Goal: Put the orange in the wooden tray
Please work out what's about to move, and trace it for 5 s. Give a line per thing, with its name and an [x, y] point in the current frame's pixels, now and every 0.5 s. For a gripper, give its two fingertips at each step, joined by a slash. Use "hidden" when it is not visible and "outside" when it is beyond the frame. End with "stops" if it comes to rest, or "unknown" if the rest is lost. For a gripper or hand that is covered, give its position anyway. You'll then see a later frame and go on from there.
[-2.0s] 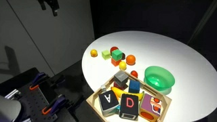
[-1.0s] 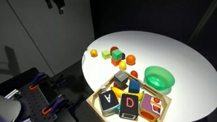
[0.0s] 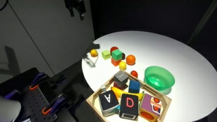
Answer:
gripper: [82, 20]/[73, 17] [89, 28]/[81, 25] [92, 32]/[83, 30] [92, 32]/[83, 30] [92, 32]/[83, 30] [92, 32]/[83, 30] [92, 33]/[83, 30] [92, 33]/[83, 30] [92, 36]/[83, 34] [93, 44]/[85, 40] [96, 46]/[88, 43]

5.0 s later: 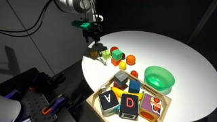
small yellow-orange fruit: [94, 53] [94, 53] [94, 53] [94, 53] [94, 53] [95, 52] [94, 48] [93, 44] [94, 42] [98, 43] [104, 45]
gripper: [96, 46]/[88, 43] [97, 48]/[89, 45] [97, 50]/[89, 47] [97, 53]/[89, 50] [96, 54]/[91, 53] [97, 53]/[92, 52] [96, 48]/[90, 47] [95, 45]/[89, 43] [96, 44]/[91, 41] [99, 45]/[94, 41] [104, 48]/[100, 43]

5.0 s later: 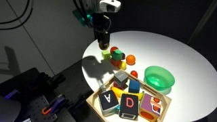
small yellow-orange fruit: [104, 45] [104, 48] [105, 51] [105, 54] [106, 54] [106, 55] [111, 59] [117, 69] [119, 81] [122, 94] [126, 102]
gripper: [104, 48]/[100, 43] [106, 55]/[103, 48] [106, 57]/[103, 50] [105, 58]/[102, 51] [105, 58]/[102, 51] [105, 59]/[102, 51] [110, 64]/[108, 55] [114, 75]/[113, 64] [116, 89]/[115, 75] [119, 102]/[118, 87] [124, 112]/[121, 95]

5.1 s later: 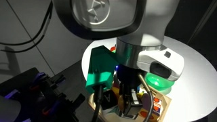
small yellow-orange fruit: [127, 103] [129, 109] [129, 114] [129, 118] [128, 121] hidden hidden hidden [125, 121] stops
gripper: [125, 113]/[121, 96] [128, 118]/[123, 101] outside/[124, 107] outside/[124, 111] outside/[124, 107] [134, 121]/[125, 98] [134, 103]/[125, 84] [128, 87]/[120, 71] [121, 77]/[112, 63] [111, 73]/[102, 62] [101, 64]/[92, 54]

